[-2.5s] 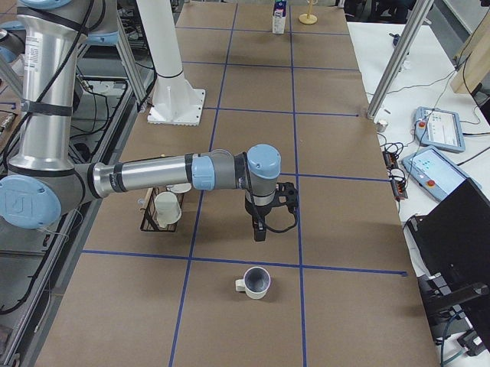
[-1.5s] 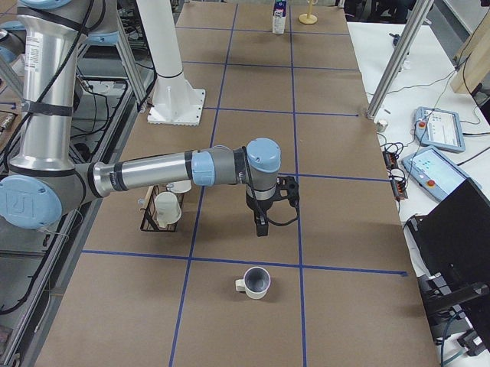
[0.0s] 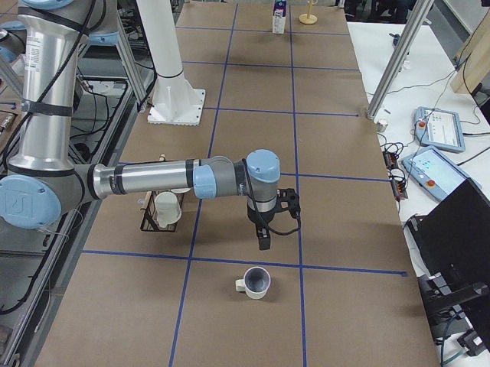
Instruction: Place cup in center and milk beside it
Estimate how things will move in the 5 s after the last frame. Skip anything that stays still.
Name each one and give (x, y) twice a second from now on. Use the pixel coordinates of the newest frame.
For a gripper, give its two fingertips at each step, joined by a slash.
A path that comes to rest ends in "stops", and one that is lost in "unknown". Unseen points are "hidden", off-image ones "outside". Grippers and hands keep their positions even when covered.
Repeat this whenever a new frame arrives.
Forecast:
white mug with dark interior: (256, 283) (256, 283) (256, 283) (253, 284) (277, 234) (301, 183) (291, 145) (269, 112) (261, 102) stops
left gripper: (264, 249)/(264, 239) (259, 266)/(259, 258) (253, 281)/(253, 275) (253, 281)/(253, 275) (277, 230)/(277, 224) (302, 177)/(301, 172) (291, 138)/(291, 134) (270, 104)/(270, 101) (262, 94)/(262, 91) (264, 90)/(264, 86) (270, 87)/(270, 82)

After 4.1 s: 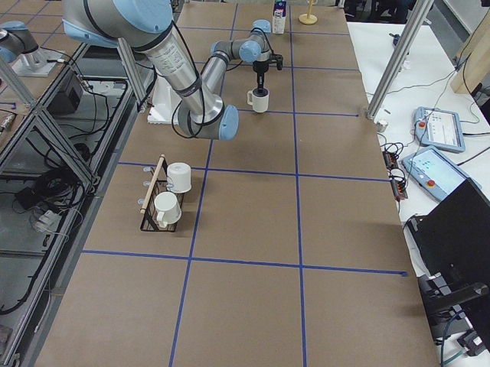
left gripper: (260, 93)/(260, 89) (266, 89)/(266, 85) (271, 86)/(271, 81) (291, 104)/(288, 95) (322, 142)/(313, 127) (321, 188)/(312, 172) (297, 240)/(293, 226) (276, 285)/(275, 275) (274, 288)/(273, 277) (271, 290)/(271, 279) (269, 292)/(269, 281)

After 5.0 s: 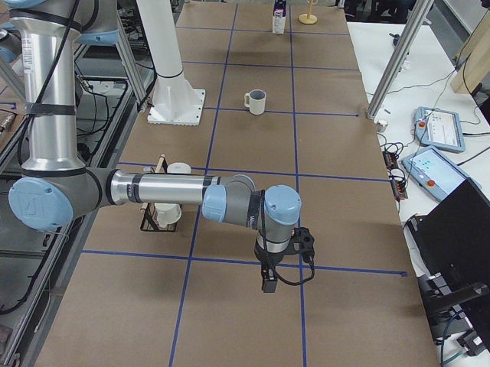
blue and white milk carton: (279, 18) (279, 18) (279, 18) (279, 21) (278, 29) (277, 36) (272, 50) (266, 65) (260, 80) stops
right gripper: outside outside (279, 8)/(279, 5) (279, 12)/(279, 8) (279, 18)/(279, 14) (279, 24)/(279, 21) (274, 37)/(274, 33) (268, 52)/(268, 48) (263, 66)/(263, 63) (264, 64)/(264, 60) (266, 62)/(265, 57)

